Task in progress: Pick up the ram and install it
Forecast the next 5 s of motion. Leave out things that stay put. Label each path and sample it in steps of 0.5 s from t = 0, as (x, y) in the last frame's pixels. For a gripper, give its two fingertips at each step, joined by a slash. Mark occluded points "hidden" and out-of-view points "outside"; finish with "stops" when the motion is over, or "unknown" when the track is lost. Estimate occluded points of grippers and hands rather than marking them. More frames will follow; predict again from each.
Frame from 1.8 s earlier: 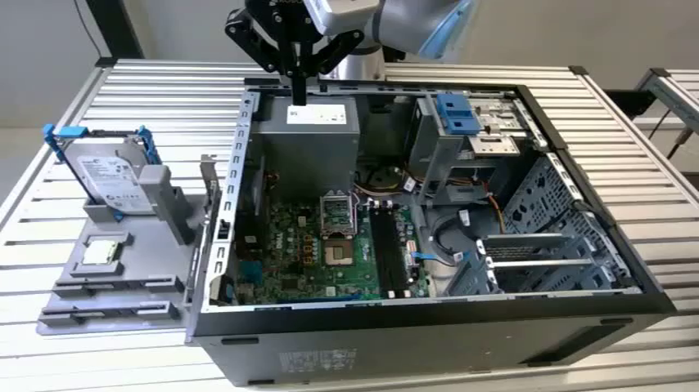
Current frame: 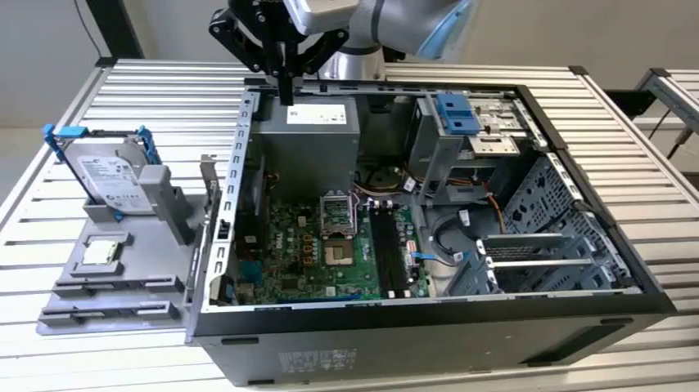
black robot gripper: (283, 105)/(291, 105) (267, 105)/(274, 105) (251, 105)/(258, 105) (236, 105)/(242, 105) (221, 105)/(227, 105) (205, 106)/(212, 106) (189, 106)/(196, 106) (173, 106)/(180, 106) (157, 106)/(164, 106) (141, 107)/(147, 107) (128, 107)/(134, 107)

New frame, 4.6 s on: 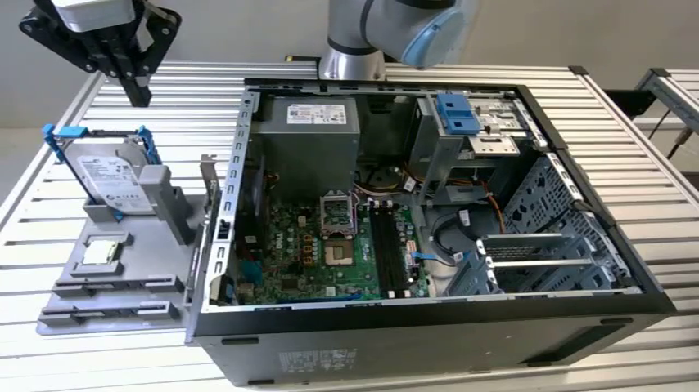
black robot gripper: (138, 107)/(144, 107) (124, 107)/(130, 107) (103, 107)/(110, 107) (87, 107)/(94, 107) (77, 107)/(84, 107) (72, 107)/(80, 107) (72, 109)/(80, 109) (69, 115)/(77, 115) (65, 124)/(73, 124) (61, 133)/(68, 133) (55, 142)/(63, 142)

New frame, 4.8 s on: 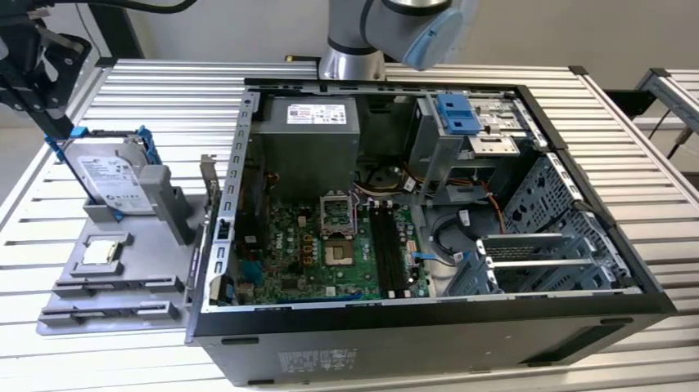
black robot gripper: (58, 138)/(66, 138) (52, 149)/(59, 149) (46, 158)/(54, 158) (42, 167)/(50, 167) (40, 170)/(48, 170) (40, 170)/(48, 170) (39, 173)/(46, 173) (37, 176)/(45, 176) (36, 179)/(44, 179) stops

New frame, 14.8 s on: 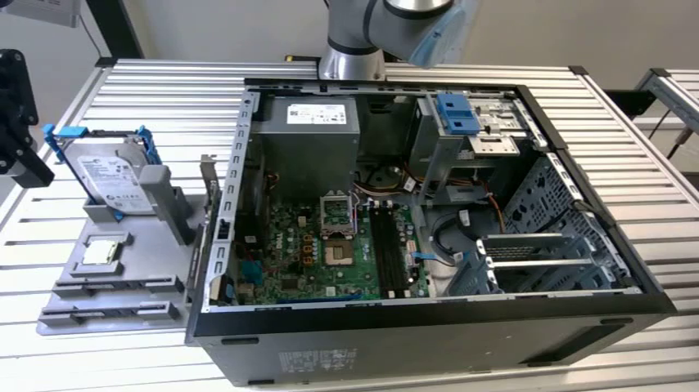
black robot gripper: (42, 184)/(46, 179) (41, 184)/(46, 178) (41, 186)/(47, 178) (38, 189)/(48, 175) (34, 195)/(50, 170) (32, 199)/(52, 167) (35, 204)/(55, 171) (40, 211)/(59, 179) (43, 217)/(60, 185) (45, 222)/(61, 191) (49, 228)/(65, 196)

